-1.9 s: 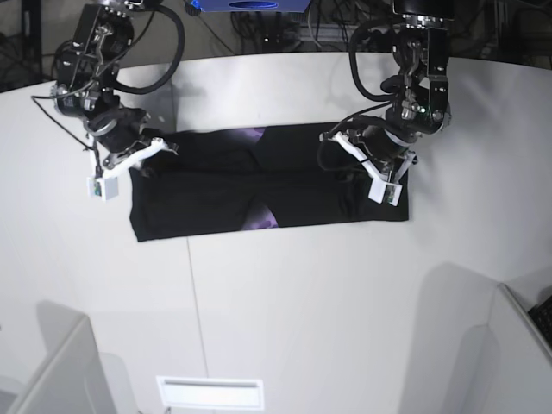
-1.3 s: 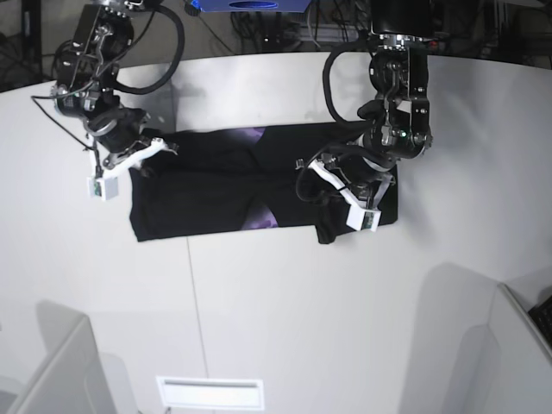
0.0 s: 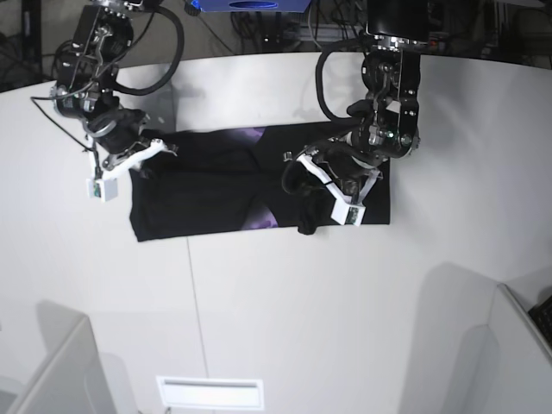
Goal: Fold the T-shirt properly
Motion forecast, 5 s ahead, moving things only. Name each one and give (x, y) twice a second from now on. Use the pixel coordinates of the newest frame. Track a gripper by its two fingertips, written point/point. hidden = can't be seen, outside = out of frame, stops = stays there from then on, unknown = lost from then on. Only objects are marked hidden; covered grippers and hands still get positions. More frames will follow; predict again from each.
black T-shirt with sun print: (260, 179) (260, 179) (260, 179) (260, 179) (260, 179) (258, 179) (255, 180) (260, 178) (264, 176) (285, 175) (295, 173)
robot's left gripper: (305, 194)/(290, 191) (259, 197)/(229, 187) (439, 180)/(439, 180) (455, 161)/(455, 161) (399, 167)/(399, 167) (377, 181)/(377, 181) (363, 181)/(363, 181) (354, 177)/(354, 177) (342, 175)/(341, 175) stops
robot's right gripper: (155, 182)/(155, 182) (142, 187)/(142, 187) (147, 213)/(116, 199) (160, 210)/(131, 196) (161, 199)/(148, 193) (153, 201)/(150, 200) (166, 220)/(163, 219) (215, 212)/(212, 212) (229, 216)/(226, 216) (284, 214)/(280, 215) (321, 194)/(317, 195)

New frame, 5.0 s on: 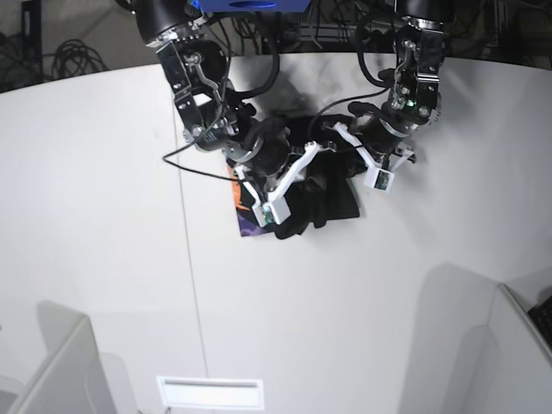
robot's left gripper: (342, 172)/(342, 172) (344, 172)/(344, 172) (394, 157)/(394, 157) (440, 146)/(440, 146) (441, 146)/(441, 146) (447, 146)/(446, 146) (455, 146)/(455, 146) stops
robot's right gripper: (321, 194)/(317, 195) (323, 196)/(319, 197) (327, 186)/(315, 187) (335, 189)/(315, 192) (373, 168)/(353, 176) (380, 180)/(376, 183) (282, 215)/(281, 215) (300, 188)/(299, 188) (385, 150)/(385, 150) (349, 167)/(349, 167) (366, 138)/(366, 138)

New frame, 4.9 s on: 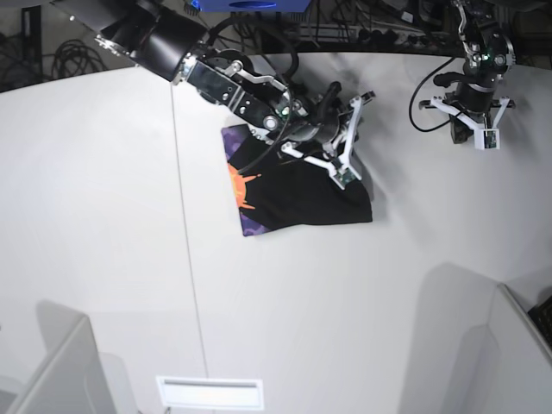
black T-shirt with sun print: (298, 171) (298, 171) (298, 171) (298, 171) (298, 171) (300, 166) (294, 161) (281, 154) (274, 144) (259, 140) (252, 140)
robot's left gripper: (454, 143)/(454, 143) (438, 149)/(438, 149) (413, 165)/(379, 165) (362, 177)/(331, 179) (351, 177)/(336, 178) (347, 173)/(344, 173) (340, 183)/(336, 181) (305, 191)/(302, 186) (282, 187)/(282, 181) (250, 181)/(250, 176) (244, 183)/(244, 178)
robot's right gripper: (357, 142)/(357, 142) (349, 176)/(349, 176) (286, 183)/(286, 183) (226, 186)/(226, 186) (187, 184)/(187, 184) (164, 178)/(164, 178) (150, 163)/(150, 163) (118, 138)/(118, 138) (116, 129)/(116, 129) stops

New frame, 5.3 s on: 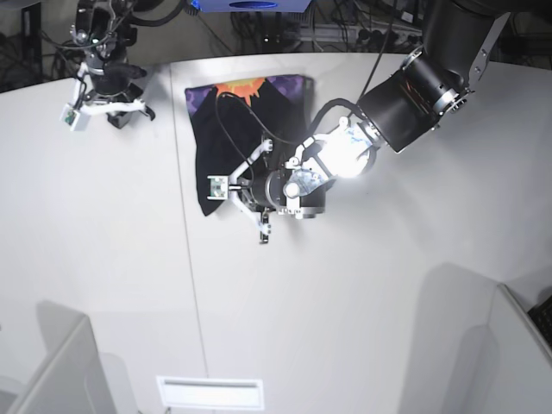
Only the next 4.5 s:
robot's left gripper: (240, 184)/(241, 178) (232, 216)/(234, 177) (217, 280)/(209, 237) (343, 228)/(343, 228) (349, 117)/(349, 117) (356, 38)/(356, 38) outside outside outside outside
robot's right gripper: (116, 130)/(116, 130) (116, 129)/(116, 129) (121, 130)/(121, 130) (111, 144)/(111, 144) (108, 116)/(108, 116) (113, 66)/(113, 66) (126, 4)/(125, 4) outside outside (156, 7)/(156, 7)

